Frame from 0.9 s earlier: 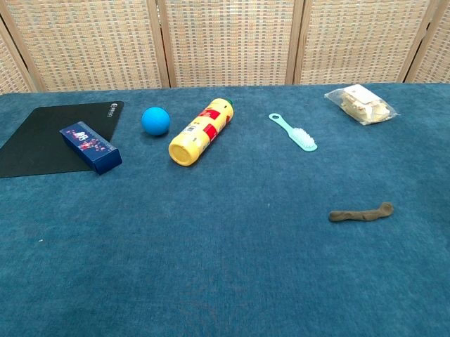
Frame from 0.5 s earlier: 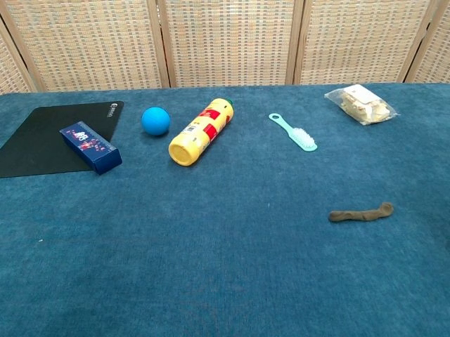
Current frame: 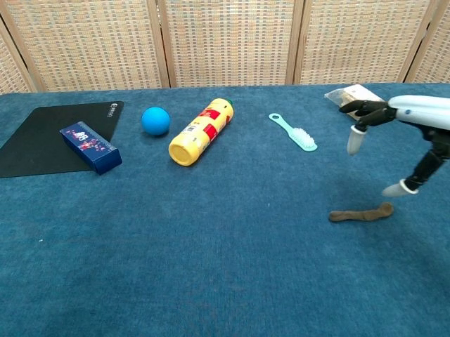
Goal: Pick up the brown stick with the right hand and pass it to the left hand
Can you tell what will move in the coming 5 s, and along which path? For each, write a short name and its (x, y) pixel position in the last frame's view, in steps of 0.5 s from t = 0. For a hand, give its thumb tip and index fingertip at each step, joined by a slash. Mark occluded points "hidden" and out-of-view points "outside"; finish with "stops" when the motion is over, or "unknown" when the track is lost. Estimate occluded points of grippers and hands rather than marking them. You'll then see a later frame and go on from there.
brown clay stick: (362, 214) (362, 214) (362, 214) (363, 214) (365, 214) (362, 207) (311, 176) (248, 157) (237, 153) (240, 151) (243, 149)
left robot hand: outside outside outside outside outside outside (20, 140)/(53, 54) (110, 149)/(143, 87) (175, 148)/(198, 111) (203, 149)/(218, 126) (214, 152)/(228, 133)
right robot hand: (384, 193)/(352, 153) (354, 208)/(336, 185) (362, 219)/(348, 203) (367, 219)/(358, 208) (372, 220)/(366, 210) (368, 213)/(366, 205) (317, 182)/(316, 173) (255, 164)/(255, 157) (243, 160)/(244, 153) (246, 158)/(248, 151) (249, 156)/(251, 149)

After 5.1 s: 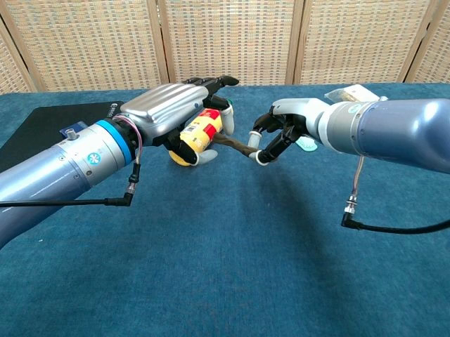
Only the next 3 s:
brown clay stick: (244, 149) (246, 150) (248, 151) (249, 150) (252, 143) (226, 115) (165, 73)
left robot hand: (216, 153)/(229, 133) (223, 151)/(232, 137) (227, 148)/(233, 139) (229, 145)/(235, 139) (222, 135)/(228, 130) (195, 108)/(203, 103) (142, 57)/(151, 53)
right robot hand: (250, 155)/(252, 149) (253, 156)/(254, 150) (255, 157)/(257, 151) (258, 156)/(260, 150) (270, 150)/(271, 145) (307, 136)/(307, 132) (346, 132)/(345, 128)

